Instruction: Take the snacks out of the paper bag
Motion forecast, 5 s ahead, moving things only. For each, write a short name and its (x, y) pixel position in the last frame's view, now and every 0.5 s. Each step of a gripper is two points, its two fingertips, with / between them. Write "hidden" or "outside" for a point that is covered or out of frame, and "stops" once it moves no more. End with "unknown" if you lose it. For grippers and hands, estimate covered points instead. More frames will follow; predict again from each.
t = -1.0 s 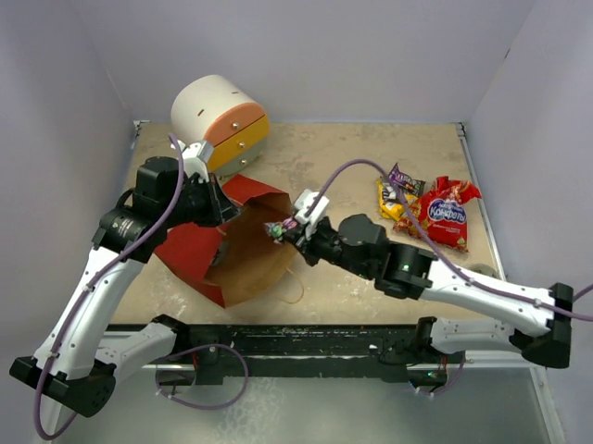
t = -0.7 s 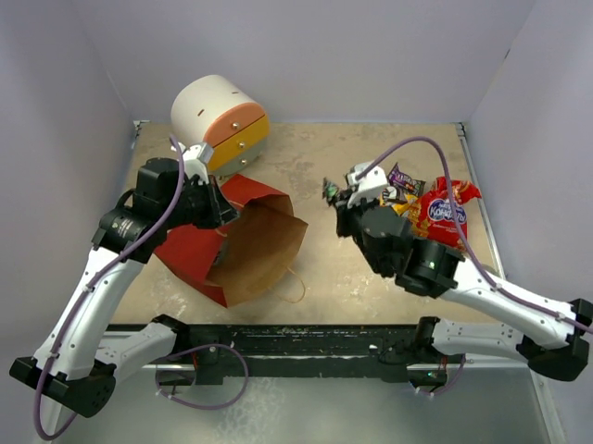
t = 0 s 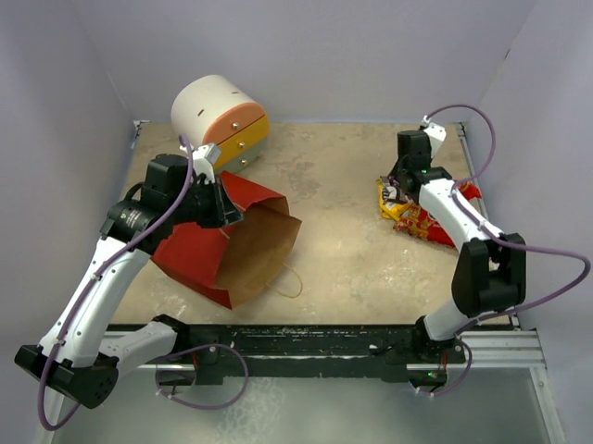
red paper bag: (228, 241) (225, 241) (233, 244) (236, 249) (231, 254) (228, 258) (228, 259) (227, 257) (228, 255) (235, 250) (275, 228)
purple candy packet: (397, 187) (400, 188) (407, 182) stops
silver-blue snack packet: hidden hidden hidden hidden hidden hidden hidden hidden (218, 254) (261, 247) (351, 183)
robot's left gripper: (243, 216)/(243, 216) (247, 212)/(247, 212) (263, 209)/(263, 209) (257, 221)/(257, 221) (248, 224)/(248, 224) (246, 222)/(246, 222) (246, 221)/(246, 221) (245, 220)/(245, 220) (237, 218)/(237, 218) (255, 204)/(255, 204) (286, 173)/(286, 173)
robot's right gripper: (403, 171)/(403, 171) (399, 171)/(406, 176) (379, 190)/(400, 195) (304, 235)/(320, 221) (251, 298)/(248, 271) (219, 285)/(213, 262) (221, 276)/(214, 256) (215, 266)/(215, 265) (223, 262)/(223, 262) (268, 255)/(268, 255) (353, 189)/(353, 189)

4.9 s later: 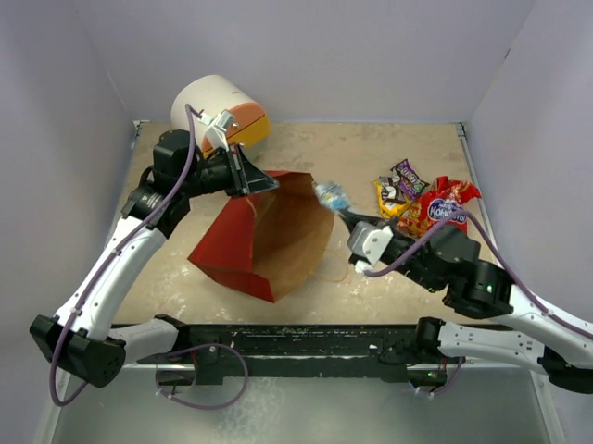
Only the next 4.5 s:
red paper bag: (265, 234) (302, 213) (304, 202) (314, 209) (300, 218) stops
silver-blue snack packet: (332, 196) (405, 148) hidden hidden hidden hidden hidden hidden (413, 182) (413, 182)
robot's left gripper: (278, 182)/(278, 182) (299, 156)/(299, 156) (318, 139)/(318, 139) (313, 149)/(313, 149) (276, 174)/(276, 174) (263, 185)/(274, 172) (249, 192)/(268, 177) (219, 194)/(246, 186) (194, 198)/(226, 196) (189, 229)/(217, 229)
robot's right gripper: (335, 211)/(335, 211) (397, 153)/(397, 153) (417, 149)/(417, 149) (417, 151)/(417, 151) (411, 157)/(411, 157) (404, 167)/(404, 167) (394, 177)/(414, 172) (384, 159)/(421, 158) (399, 188)/(434, 190) (401, 222)/(429, 229)

